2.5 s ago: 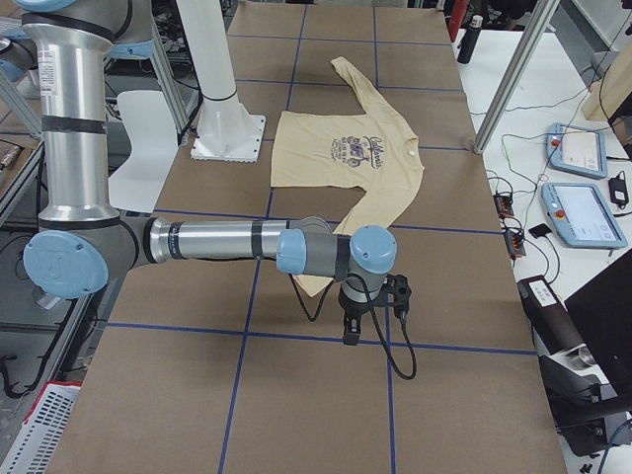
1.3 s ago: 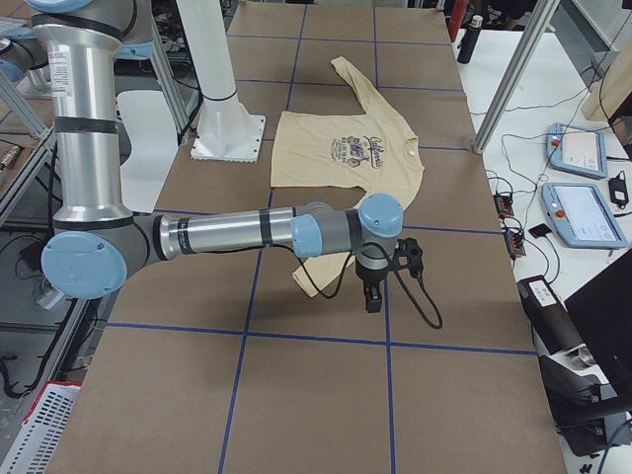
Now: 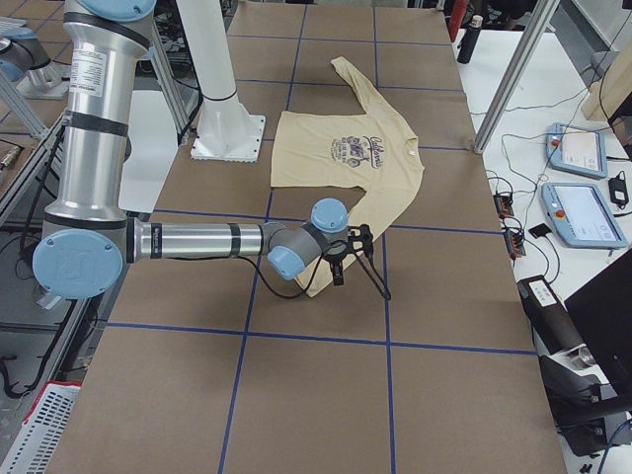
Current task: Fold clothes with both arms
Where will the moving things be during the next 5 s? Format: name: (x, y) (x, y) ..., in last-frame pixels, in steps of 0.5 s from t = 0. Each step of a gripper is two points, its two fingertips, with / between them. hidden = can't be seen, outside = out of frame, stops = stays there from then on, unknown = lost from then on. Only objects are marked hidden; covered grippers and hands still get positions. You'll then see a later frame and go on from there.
robot's right gripper: (333, 253)/(337, 279) (320, 260)/(323, 285) (314, 266)/(316, 292) (313, 270)/(315, 295) (311, 274)/(313, 298) (311, 277)/(312, 296) (310, 279)/(311, 291) (311, 274)/(311, 278) (316, 272)/(316, 272) (330, 245)/(330, 246) (358, 192)/(358, 193)

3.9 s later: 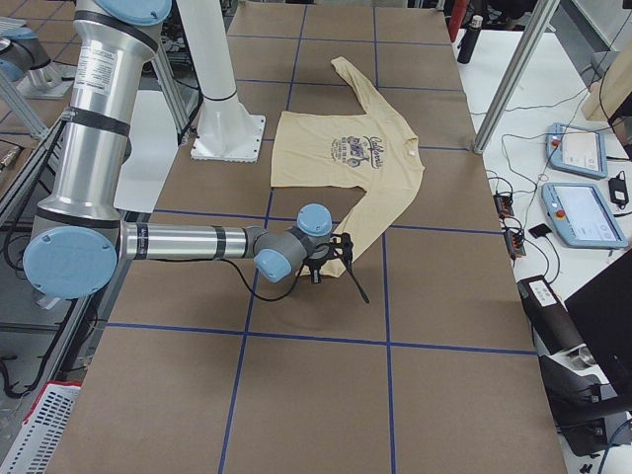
yellow long-sleeved shirt: (354, 161) (355, 158) (356, 155) (357, 151) (356, 150) stops
robot's right gripper: (314, 273)/(315, 273) (325, 253)/(325, 254) (353, 204)/(353, 205) (376, 144)/(376, 144) (392, 100)/(392, 101) (402, 93)/(402, 94) (393, 102)/(393, 103) (395, 101)/(395, 102) (398, 93)/(397, 104) (398, 87)/(396, 107) (394, 88)/(391, 107)

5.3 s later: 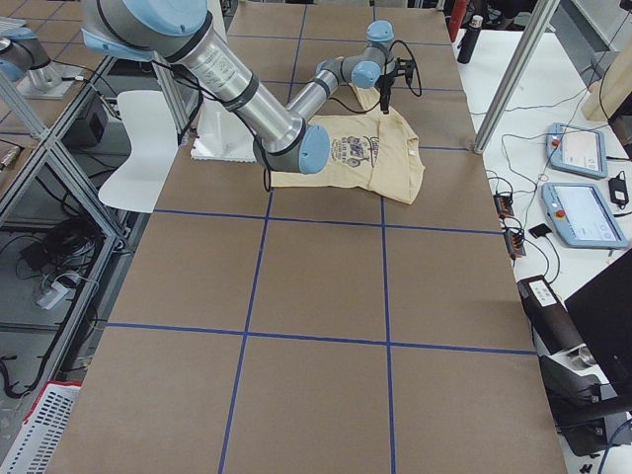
robot's left gripper: outside/(373, 4) (360, 24)/(362, 31) (348, 45)/(350, 53) (342, 53)/(344, 62) (339, 54)/(341, 64) (338, 56)/(340, 64) (339, 60)/(339, 64) (338, 62)/(338, 62) (333, 59)/(333, 60) (353, 52)/(354, 53) (372, 53)/(372, 53)
robot's right gripper: (388, 95)/(386, 113) (377, 117)/(377, 135) (367, 135)/(369, 152) (361, 139)/(363, 157) (359, 138)/(361, 157) (359, 139)/(361, 157) (359, 139)/(361, 157) (360, 140)/(361, 158) (358, 145)/(360, 163) (349, 159)/(350, 178) (338, 174)/(339, 193)

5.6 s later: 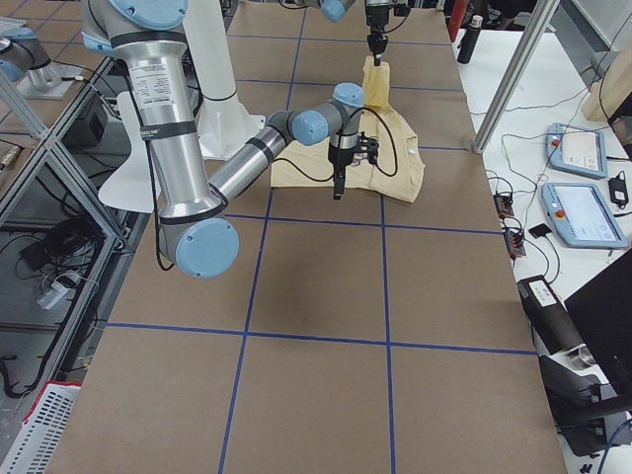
robot's left gripper: (378, 65)/(378, 65) (371, 80)/(372, 80) (371, 82)/(371, 82) (369, 96)/(369, 96) (370, 117)/(370, 117) (357, 137)/(357, 137) (358, 144)/(361, 144) (355, 138)/(361, 138) (342, 117)/(349, 119) (333, 96)/(338, 99) (329, 87)/(333, 90)
robot's right gripper: (336, 180)/(337, 199) (336, 180)/(337, 199) (336, 181)/(337, 199) (336, 181)/(337, 200) (337, 182)/(337, 200) (338, 183)/(339, 201) (339, 181)/(339, 200) (339, 176)/(340, 194) (330, 159)/(329, 179) (307, 154)/(303, 173) (288, 163)/(284, 181)

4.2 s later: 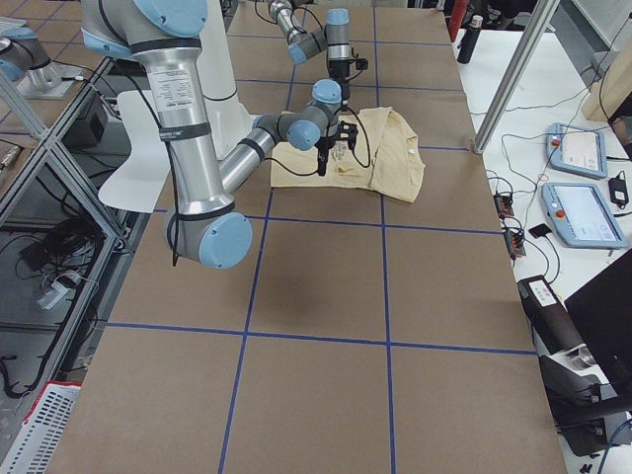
robot's left gripper: (338, 109)/(344, 111) (331, 91)/(335, 95) (328, 85)/(332, 88) (327, 84)/(331, 86) (327, 84)/(331, 87) (327, 84)/(331, 87) (327, 84)/(331, 87) (319, 88)/(322, 92) (298, 98)/(300, 106) (286, 104)/(288, 113) (284, 108)/(286, 116)
robot's right gripper: (323, 155)/(321, 175) (299, 156)/(295, 175) (285, 165)/(281, 183) (281, 171)/(277, 188) (277, 175)/(274, 188) (274, 180)/(273, 185) (273, 181)/(273, 181) (275, 171)/(275, 171) (278, 164)/(278, 165) stops

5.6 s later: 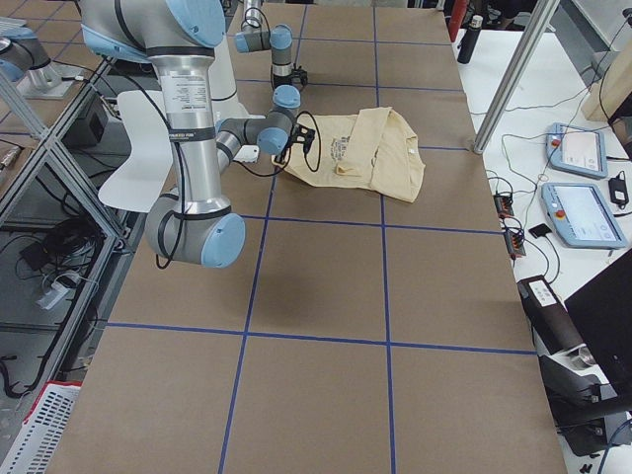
yellow long-sleeved shirt: (354, 151) (354, 151) (354, 150) (348, 149) (345, 148) (349, 147) (358, 148) (368, 149) stops
robot's left gripper: (284, 113)/(285, 119) (285, 116)/(285, 117) (285, 110)/(285, 110) (282, 102)/(282, 102) (271, 100)/(271, 100) (293, 84)/(293, 84) (333, 73)/(333, 73) (365, 80)/(365, 80) (382, 92)/(382, 92) (389, 100)/(389, 100) (395, 106)/(395, 106)
robot's right gripper: (282, 162)/(282, 163) (282, 162)/(282, 162) (283, 162)/(283, 163) (276, 163)/(275, 164) (259, 157)/(259, 158) (295, 144)/(295, 145) (341, 143)/(340, 144) (371, 150)/(371, 150) (385, 159)/(385, 160) (393, 165)/(393, 166) (399, 174)/(398, 174)

